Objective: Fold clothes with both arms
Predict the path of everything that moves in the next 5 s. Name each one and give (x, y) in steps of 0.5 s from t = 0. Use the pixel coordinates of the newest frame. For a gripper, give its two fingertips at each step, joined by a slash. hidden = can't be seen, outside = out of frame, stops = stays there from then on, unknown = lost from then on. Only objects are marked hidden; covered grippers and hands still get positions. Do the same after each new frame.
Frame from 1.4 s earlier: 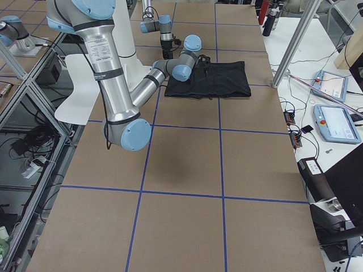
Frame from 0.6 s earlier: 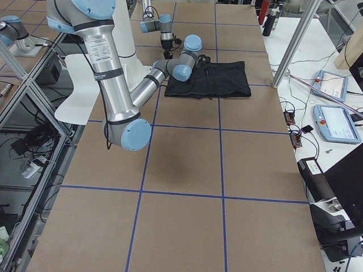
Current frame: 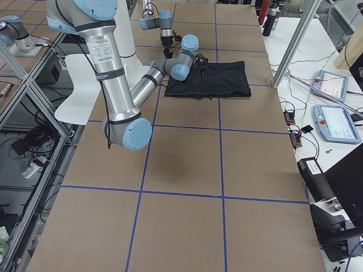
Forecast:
robot's right gripper: (189, 70)/(186, 82) (180, 75)/(175, 86) (177, 81)/(172, 91) (175, 84)/(170, 94) (173, 85)/(168, 95) (173, 86)/(168, 95) (173, 86)/(168, 96) (172, 87)/(167, 97) (172, 89)/(167, 98) (172, 89)/(168, 97) (171, 92)/(170, 94)

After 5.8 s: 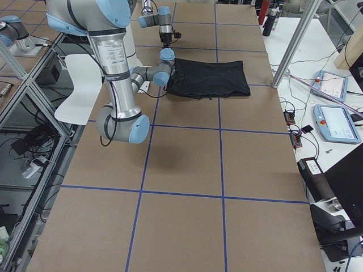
black garment: (208, 79) (200, 80) (190, 80) (183, 80) (181, 80) (183, 80) (187, 79) (192, 78) (195, 78) stops
robot's left gripper: (168, 62)/(168, 62) (165, 59)/(165, 59) (153, 57)/(154, 57) (142, 50)/(142, 50) (147, 49)/(147, 50) (164, 46)/(164, 46) (185, 45)/(185, 45) (197, 50)/(197, 50) (204, 51)/(204, 51) (206, 52)/(206, 53) (208, 55)/(208, 55)
robot's right gripper: (169, 90)/(169, 91) (158, 86)/(157, 87) (146, 80)/(145, 81) (140, 76)/(140, 76) (150, 78)/(149, 79) (165, 76)/(165, 76) (180, 75)/(180, 75) (193, 78)/(192, 79) (203, 81)/(202, 81) (206, 81)/(206, 81) (209, 81)/(208, 82)

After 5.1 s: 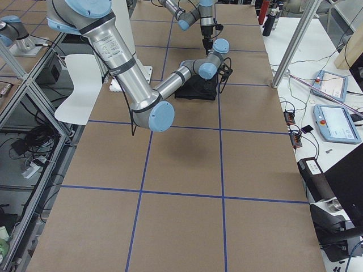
robot's left gripper: (208, 55)/(209, 55) (212, 48)/(216, 49) (213, 46)/(218, 47) (212, 45)/(217, 46) (212, 42)/(216, 44) stops
robot's right gripper: (210, 81)/(209, 83) (219, 75)/(212, 83) (216, 69)/(209, 81) (201, 62)/(196, 74) (188, 61)/(188, 72) (181, 66)/(185, 74) (181, 70)/(186, 76) (181, 73)/(185, 77) (179, 74)/(183, 78) (179, 76)/(181, 79) (180, 78)/(180, 79)

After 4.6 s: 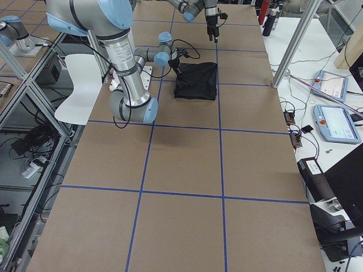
robot's left gripper: (211, 41)/(216, 43) (211, 41)/(216, 43) (211, 41)/(216, 43) (211, 41)/(216, 43) (211, 41)/(216, 43) (211, 41)/(216, 43) (212, 41)/(216, 43) (213, 40)/(217, 41) (218, 31)/(221, 34) (224, 14)/(224, 18) (225, 6)/(224, 10)
robot's right gripper: (179, 77)/(181, 79) (180, 78)/(180, 78) (184, 75)/(184, 75) (194, 78)/(194, 78) (204, 85)/(204, 85) (208, 89)/(208, 89) (211, 84)/(214, 89) (210, 76)/(214, 84) (215, 79)/(218, 89) (216, 98)/(220, 111) (214, 121)/(217, 136)

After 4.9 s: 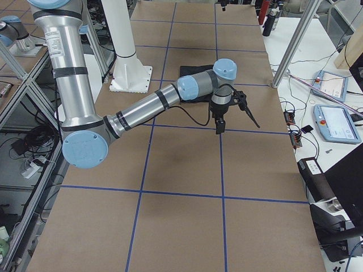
robot's left gripper: (225, 6)/(224, 11) outside/(224, 5) outside outside outside outside outside/(206, 1) stops
robot's right gripper: (214, 118)/(218, 133) (210, 137)/(211, 154) (202, 155)/(201, 174) (199, 164)/(198, 183) (199, 165)/(197, 184) (198, 164)/(196, 183) (196, 167)/(194, 186) (197, 170)/(197, 190) (202, 159)/(203, 179) stops

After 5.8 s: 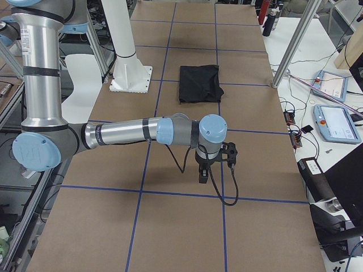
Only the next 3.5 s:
robot's right gripper: (202, 159)/(202, 179) (202, 159)/(202, 179) (202, 159)/(202, 179) (202, 159)/(201, 179) (202, 159)/(201, 179) (201, 160)/(201, 180) (200, 164)/(198, 184) (199, 167)/(197, 187)

